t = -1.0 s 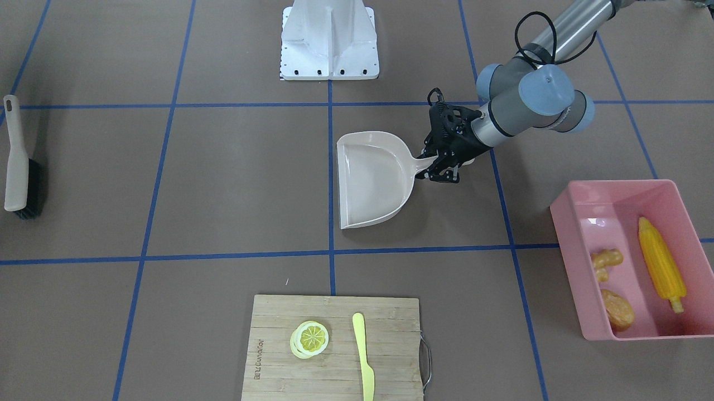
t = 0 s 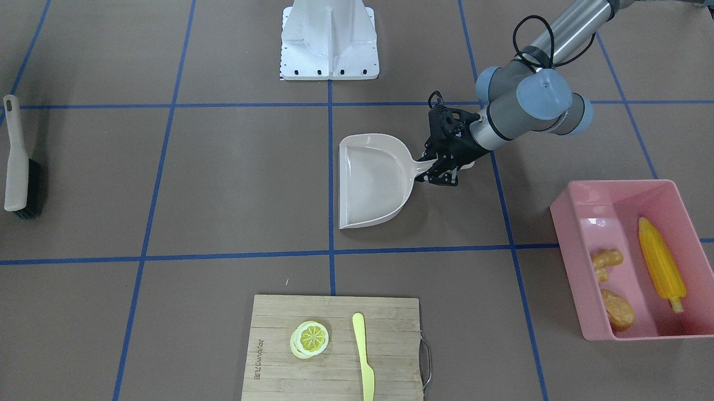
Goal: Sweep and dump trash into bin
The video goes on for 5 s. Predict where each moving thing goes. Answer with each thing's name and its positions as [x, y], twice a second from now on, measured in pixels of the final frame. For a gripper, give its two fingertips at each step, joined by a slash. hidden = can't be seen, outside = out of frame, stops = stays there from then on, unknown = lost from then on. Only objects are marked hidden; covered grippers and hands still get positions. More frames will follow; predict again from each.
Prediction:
robot's left gripper: [418, 180]/[416, 167] [420, 181]/[418, 167] [423, 184]/[420, 159] [440, 179]/[434, 144] [507, 200]/[483, 164] [621, 217]/[577, 191] outside/[707, 160] outside outside stops

